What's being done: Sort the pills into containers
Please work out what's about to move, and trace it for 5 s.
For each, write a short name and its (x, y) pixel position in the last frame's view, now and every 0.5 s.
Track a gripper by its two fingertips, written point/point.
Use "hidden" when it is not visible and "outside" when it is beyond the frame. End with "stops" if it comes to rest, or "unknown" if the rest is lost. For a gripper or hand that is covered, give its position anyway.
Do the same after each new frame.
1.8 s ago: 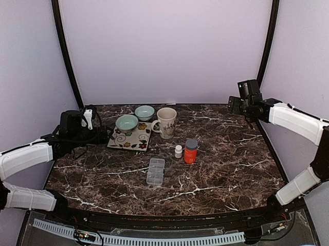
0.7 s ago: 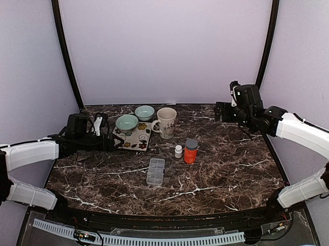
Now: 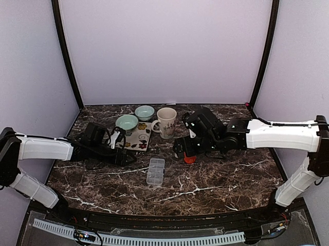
clear plastic pill organizer: (156, 172) (156, 172) (156, 172) (156, 172) (156, 172) (157, 171) (159, 171) (158, 167) (153, 158) (150, 150) (150, 150)
robot's left gripper: (125, 158)/(136, 160) (131, 162)/(140, 163) (134, 165)/(143, 166) (130, 168)/(139, 170) (130, 167)/(139, 169) (130, 167)/(139, 169) (129, 169)/(138, 171) (129, 166)/(137, 167) (133, 160)/(141, 160) (138, 156)/(146, 155) (144, 157)/(151, 156)
robot's right gripper: (174, 148)/(194, 143) (162, 164)/(180, 158) (150, 163)/(168, 159) (150, 164)/(169, 160) (148, 165)/(166, 161) (149, 167)/(167, 164) (152, 166)/(165, 164) (150, 162)/(163, 159) (142, 142)/(156, 141) stops

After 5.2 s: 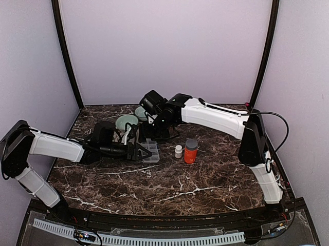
clear plastic pill organizer: (150, 150) (149, 149) (150, 149) (153, 143) (153, 128) (154, 124) (155, 123) stops
robot's left gripper: (146, 156)/(151, 155) (146, 155)/(149, 154) (147, 155)/(149, 154) (150, 150)/(152, 149) (152, 137)/(153, 136) (152, 134)/(152, 132) (152, 133)/(151, 131) (153, 133)/(152, 131) (154, 133)/(153, 131) stops
robot's right gripper: (141, 140)/(154, 140) (141, 139)/(154, 139) (141, 138)/(156, 138) (151, 134)/(169, 133) (170, 124)/(186, 124) (165, 123)/(176, 125) (161, 119)/(169, 123) (161, 122)/(165, 124) (163, 123)/(165, 125) (165, 123)/(167, 125) (165, 124)/(168, 126)

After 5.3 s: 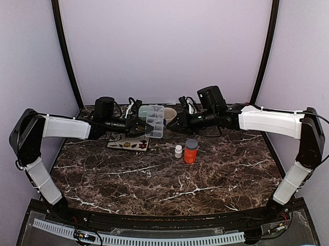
clear plastic pill organizer: (155, 121) (156, 123) (157, 124) (157, 125) (158, 125) (158, 125) (158, 124) (158, 124) (158, 125) (157, 125) (157, 132)
robot's right gripper: (167, 127)/(171, 129) (164, 126)/(172, 130) (161, 124)/(169, 129) (162, 122)/(166, 125) (163, 123)/(167, 126) (165, 122)/(168, 125) (166, 126)/(168, 127) stops

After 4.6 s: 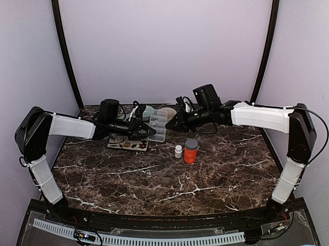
clear plastic pill organizer: (157, 126) (157, 133) (156, 141) (159, 147) (160, 153) (160, 154) (159, 155) (158, 155) stops
robot's left gripper: (155, 135)/(155, 133) (154, 137)/(155, 135) (148, 149)/(150, 145) (138, 156)/(142, 153) (133, 153)/(138, 151) (139, 163)/(146, 164) (142, 163)/(152, 166) (145, 159)/(157, 164) (145, 160)/(158, 166) (146, 158)/(156, 162) (148, 159)/(154, 161)
robot's right gripper: (166, 127)/(167, 127) (167, 128)/(167, 128) (162, 132)/(162, 132) (160, 141)/(160, 141) (156, 148)/(157, 148) (155, 149)/(155, 149) stops

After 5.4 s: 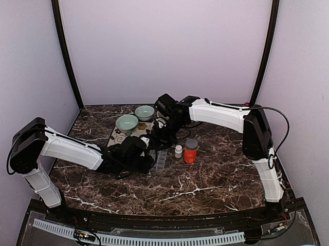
clear plastic pill organizer: (157, 157) (157, 157) (157, 157) (158, 157) (160, 159) (161, 159) stops
robot's right gripper: (150, 149)/(156, 150) (151, 150)/(159, 152) (152, 149)/(161, 150) (156, 148)/(166, 148) (164, 144)/(174, 143) (167, 139)/(177, 137) (170, 138)/(180, 134) (170, 138)/(180, 134) (169, 133)/(179, 129) (169, 133)/(178, 127) (166, 136)/(174, 127)

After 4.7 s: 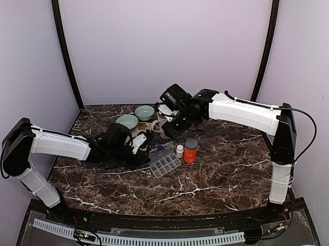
clear plastic pill organizer: (163, 160) (163, 161) (162, 165) (161, 165) (160, 169) (159, 169) (158, 170) (156, 171) (155, 171) (156, 169) (157, 168)
robot's left gripper: (148, 159)/(149, 160) (148, 160)/(149, 162) (147, 162)/(148, 164) (146, 162)/(147, 163) (145, 164)/(146, 165) (144, 164)/(145, 165) (143, 165)/(144, 167) (142, 166)/(142, 167) (141, 165)/(141, 167) (142, 164)/(142, 165) (143, 163)/(143, 164)
robot's right gripper: (167, 134)/(175, 127) (164, 138)/(172, 128) (165, 144)/(173, 132) (166, 149)/(173, 135) (163, 154)/(171, 139) (163, 156)/(170, 141) (162, 157)/(169, 142) (162, 158)/(169, 143) (162, 159)/(168, 144) (165, 157)/(172, 143) (166, 156)/(174, 143)

